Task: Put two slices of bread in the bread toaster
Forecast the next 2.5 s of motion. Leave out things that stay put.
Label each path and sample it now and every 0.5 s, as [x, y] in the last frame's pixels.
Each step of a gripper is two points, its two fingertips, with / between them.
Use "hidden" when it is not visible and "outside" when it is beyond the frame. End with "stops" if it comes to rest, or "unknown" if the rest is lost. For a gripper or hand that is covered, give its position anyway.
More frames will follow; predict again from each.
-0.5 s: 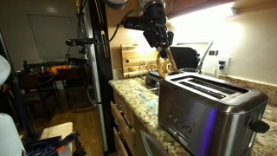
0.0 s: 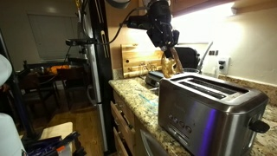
slice of bread: [172, 65] [179, 70] [185, 74] [192, 81] [196, 94] [199, 104]
gripper: [170, 58]/[172, 57] [175, 59]/[178, 59] [185, 65]/[188, 65] [189, 71]/[193, 70] [185, 69]/[198, 67] [181, 67]/[200, 64]

